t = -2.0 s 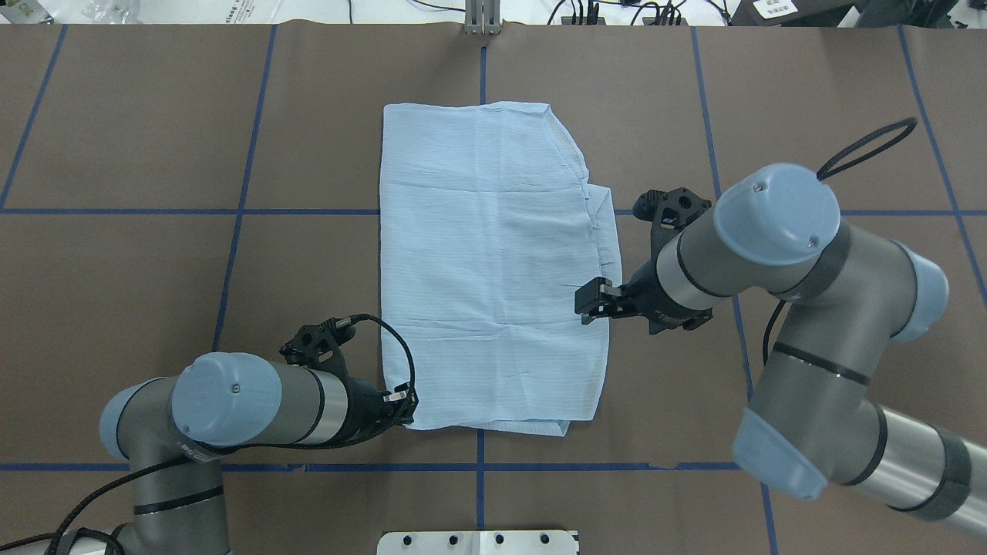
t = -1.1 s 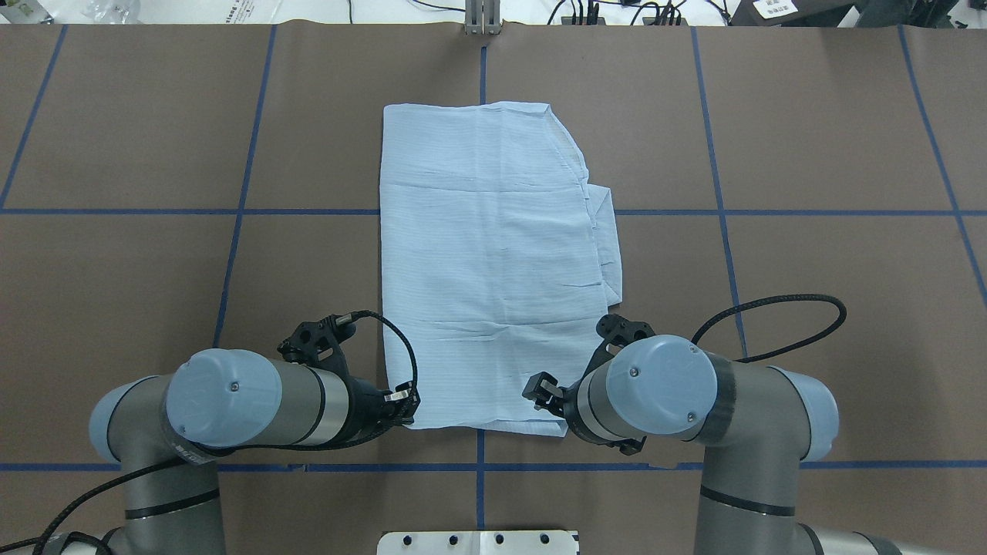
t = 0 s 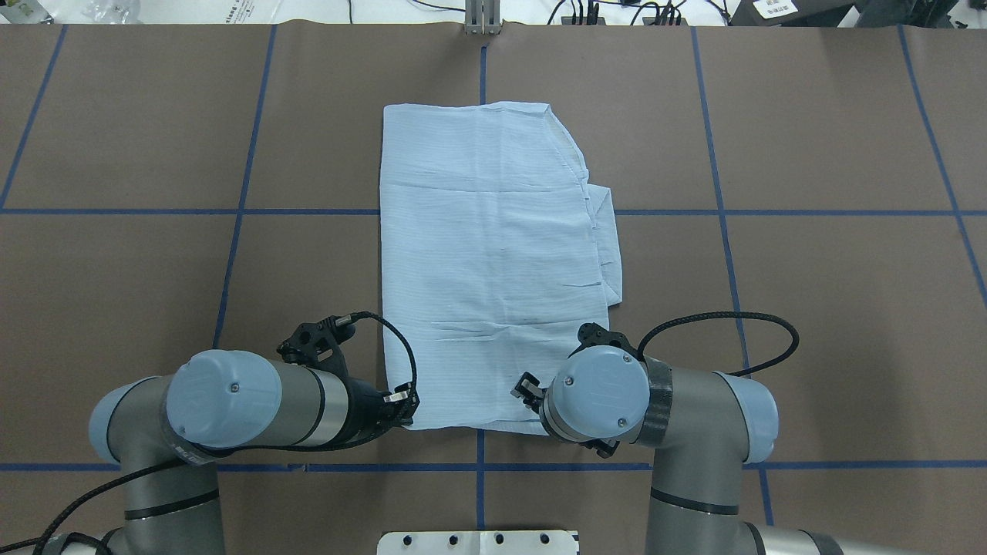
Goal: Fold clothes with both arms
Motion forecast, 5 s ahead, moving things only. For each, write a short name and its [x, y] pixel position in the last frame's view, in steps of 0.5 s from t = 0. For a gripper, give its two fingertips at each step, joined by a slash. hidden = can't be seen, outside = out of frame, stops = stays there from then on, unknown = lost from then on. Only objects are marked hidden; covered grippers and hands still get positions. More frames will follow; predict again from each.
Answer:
light blue shirt: [492, 270] [492, 270] [492, 270] [492, 270] [492, 270] [492, 271] [492, 271] [492, 277] [490, 315] [482, 366] [471, 379]
robot's left gripper: [407, 417]/[408, 417] [406, 417]/[407, 417] [407, 417]/[407, 417] [407, 417]/[408, 417] [406, 417]/[407, 417] [407, 418]/[408, 417] [409, 417]/[410, 416] [404, 419]/[405, 419] [394, 449]/[395, 448] [370, 534]/[371, 533] [361, 532]/[362, 531]
robot's right gripper: [533, 403]/[582, 437] [534, 409]/[577, 438] [538, 413]/[574, 438] [539, 416]/[573, 439] [543, 419]/[569, 436] [550, 422]/[561, 429] [553, 423]/[554, 424] [556, 427]/[557, 427] [550, 462]/[550, 462] [551, 506]/[551, 506] [567, 462]/[567, 462]

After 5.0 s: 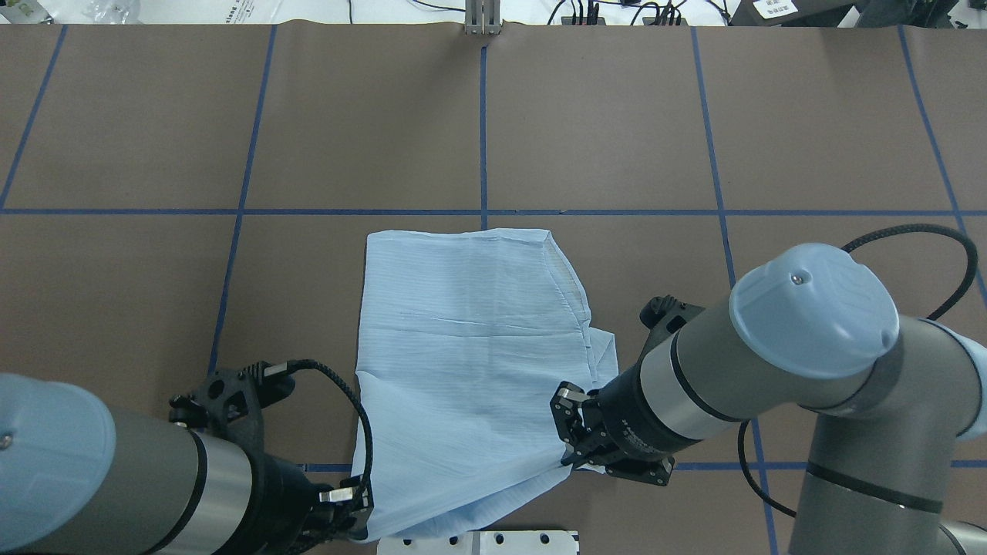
light blue shirt: [470, 379] [484, 346] [483, 335] [481, 333] [481, 329] stops
robot's left gripper: [360, 530]/[362, 530] [362, 413]/[363, 413] [372, 341]/[372, 341] [372, 286]/[373, 286] [377, 265]/[378, 264] [376, 253]/[376, 252] [379, 247]/[380, 247] [347, 241]/[389, 221] [310, 218]/[361, 192] [211, 150]/[270, 139] [31, 81]/[98, 93]
robot's right gripper: [567, 461]/[568, 461] [568, 358]/[568, 358] [560, 294]/[560, 294] [534, 274]/[534, 274] [530, 259]/[530, 259] [528, 238]/[528, 239] [521, 231]/[531, 237] [501, 212]/[546, 240] [531, 184]/[585, 210] [681, 119]/[743, 125] [870, 100]/[934, 88]

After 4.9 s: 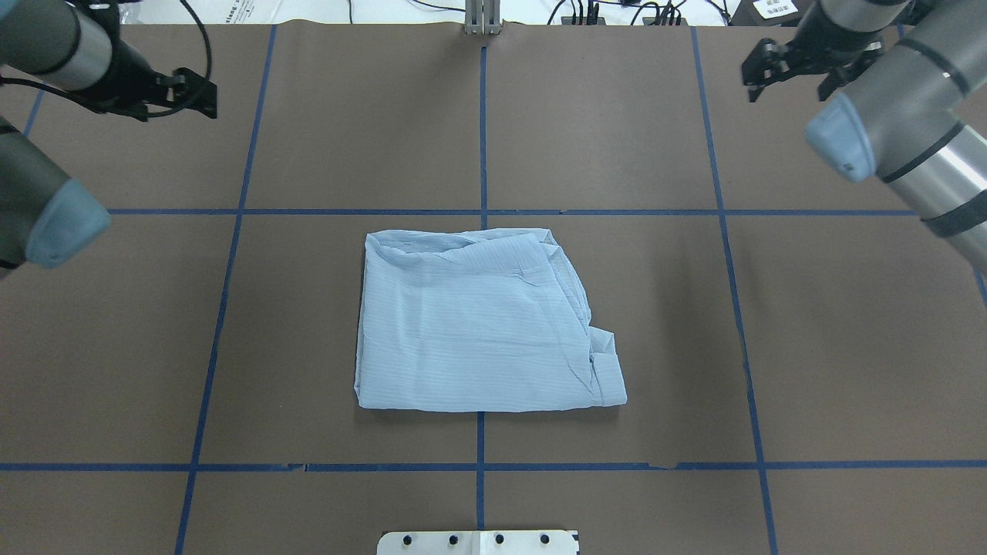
robot's left gripper: [86, 93]/[152, 99] outside outside outside outside outside outside outside stops
robot's right gripper: [823, 94]/[887, 86] [975, 143]/outside outside outside outside outside outside outside outside outside outside

